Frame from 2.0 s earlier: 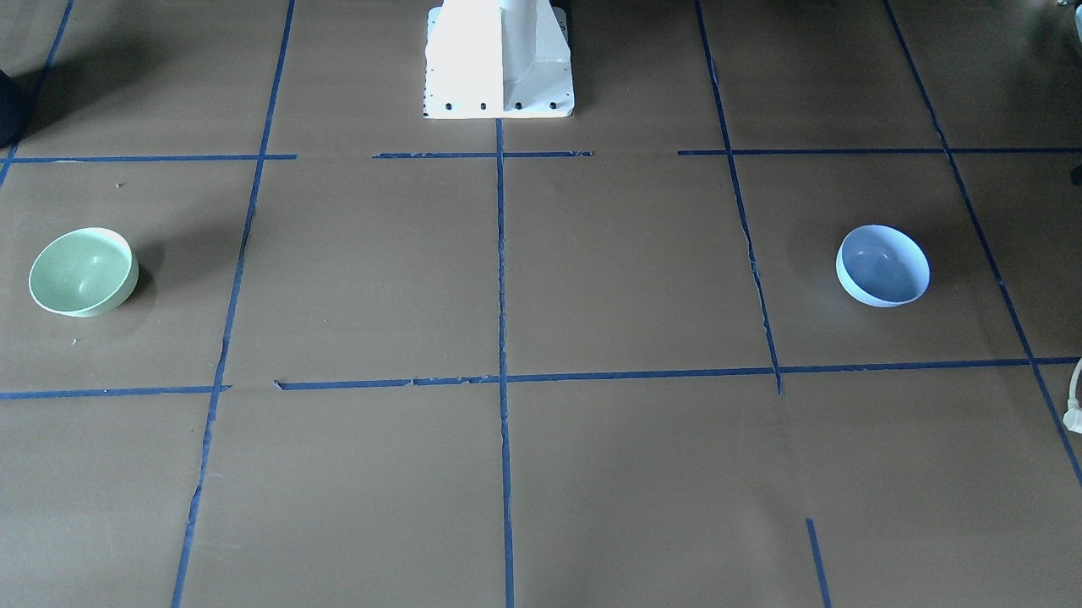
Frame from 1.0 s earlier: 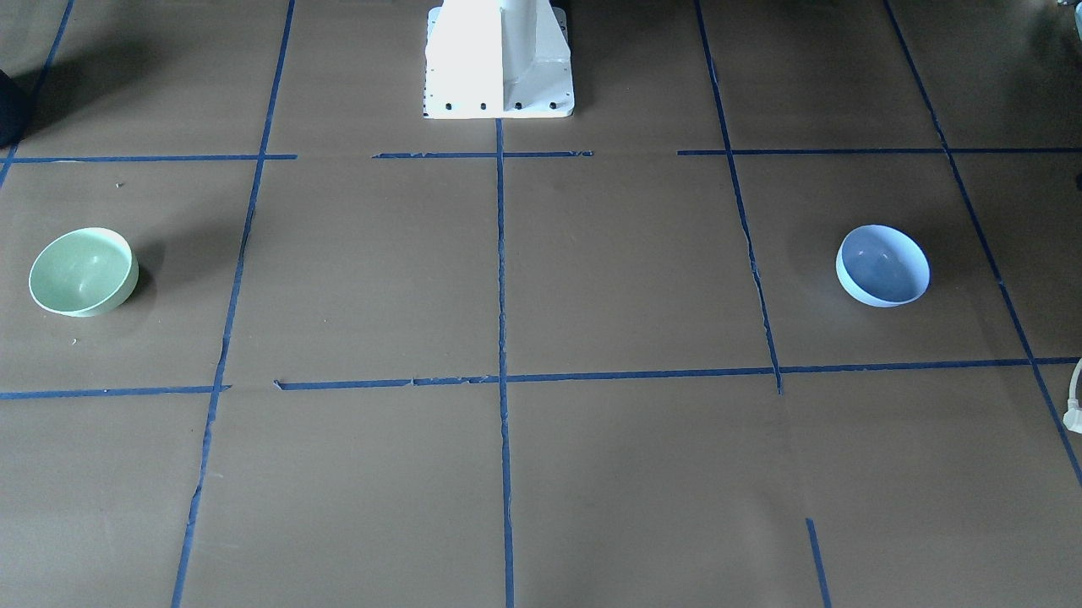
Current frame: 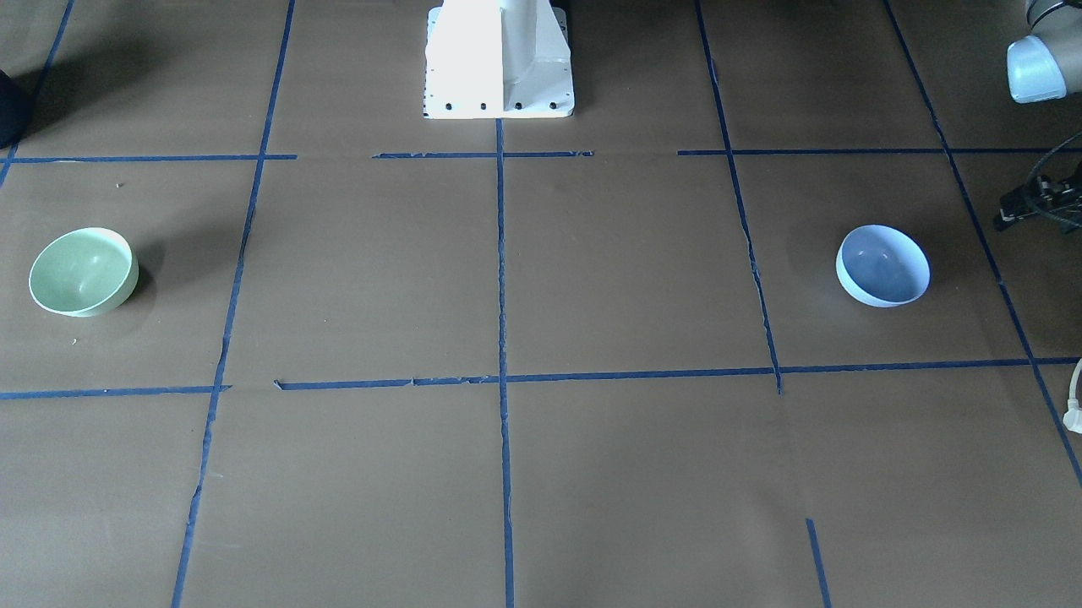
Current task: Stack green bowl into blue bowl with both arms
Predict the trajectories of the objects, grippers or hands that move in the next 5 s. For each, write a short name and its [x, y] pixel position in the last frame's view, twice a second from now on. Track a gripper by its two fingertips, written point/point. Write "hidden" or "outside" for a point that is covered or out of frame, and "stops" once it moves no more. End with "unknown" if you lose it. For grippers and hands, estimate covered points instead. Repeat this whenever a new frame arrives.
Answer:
blue bowl: [882, 265] [875, 268] [857, 275] [791, 275] [659, 267] [525, 253] [498, 249] stops
robot's left gripper: [1046, 229]/[990, 227] [951, 267]/[903, 267] [896, 281]/[865, 284] [831, 287]/[828, 287] [650, 274]/[648, 275] [527, 264]/[525, 264] [516, 261]/[513, 261] [527, 257]/[504, 260] [556, 251]/[510, 256] [563, 253]/[517, 258] [567, 255]/[520, 260]
robot's right gripper: outside outside outside outside outside outside outside outside outside outside [19, 301]/outside

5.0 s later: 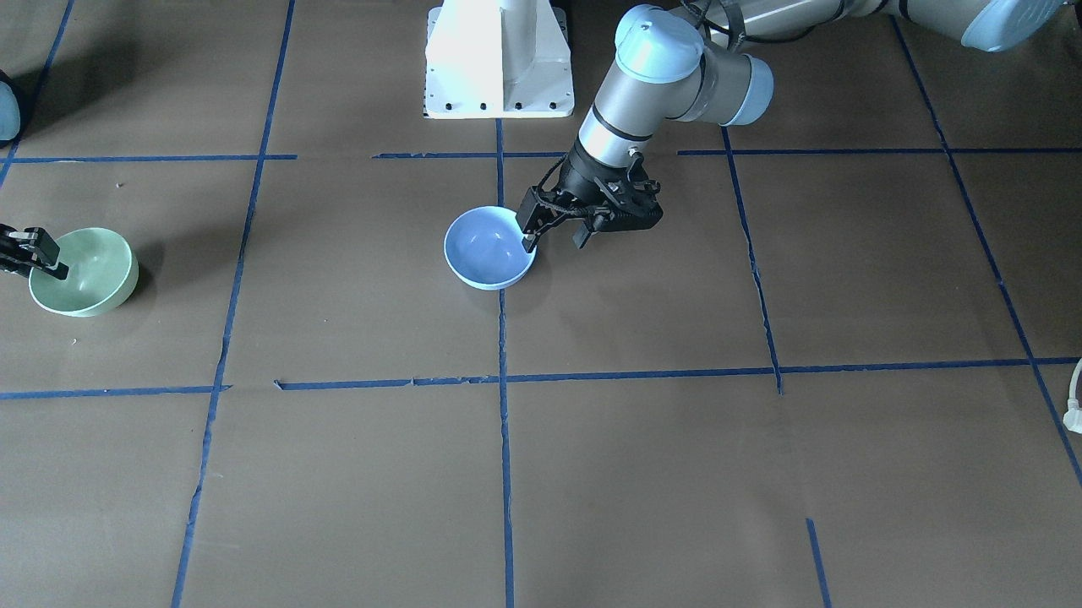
green bowl: [83, 272] [203, 266] [325, 250] [448, 232] [498, 228] [494, 235] [488, 239] [480, 240] stops
robot's left gripper: [567, 255]/[520, 260] [599, 236]/[552, 235] [643, 233]/[595, 232] [652, 237]/[605, 237] [654, 239]/[606, 240] [654, 238]/[606, 239] [654, 236]/[605, 237] [656, 238]/[607, 239] [681, 242]/[632, 244] [812, 243]/[756, 239] [1003, 232]/[939, 221]
robot's right gripper: [19, 301]/outside [107, 308]/[103, 308] [359, 265]/[356, 265] [444, 250]/[441, 250] [453, 248]/[450, 248] [449, 256]/[446, 256] [450, 258]/[437, 258] [445, 235]/[391, 238] [312, 239]/[254, 238] [41, 267]/outside outside

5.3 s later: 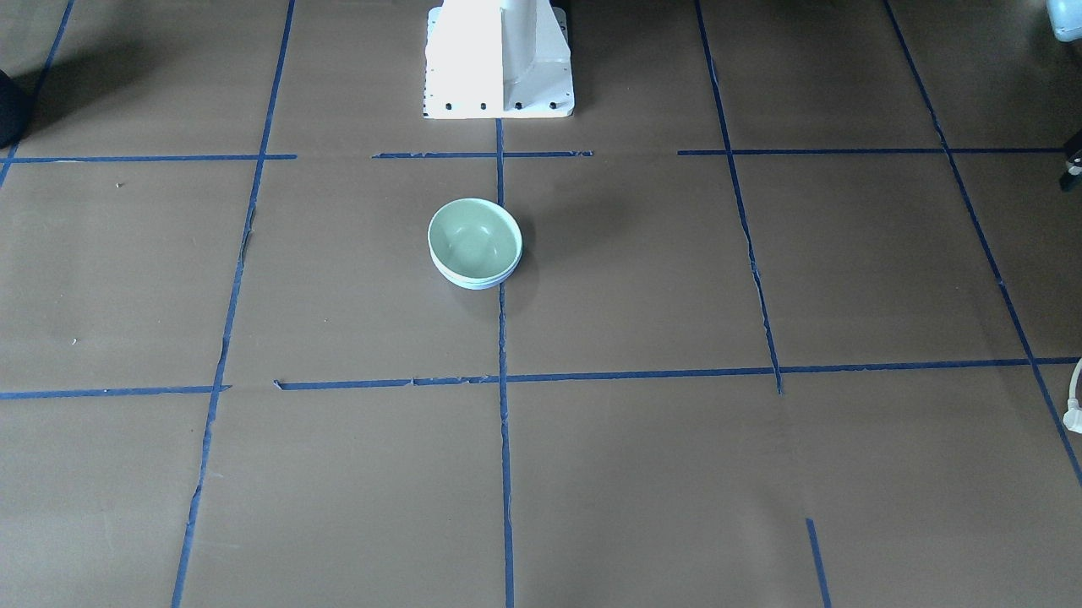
robot's left gripper: outside/[1042, 195] outside/[1060, 154] stops

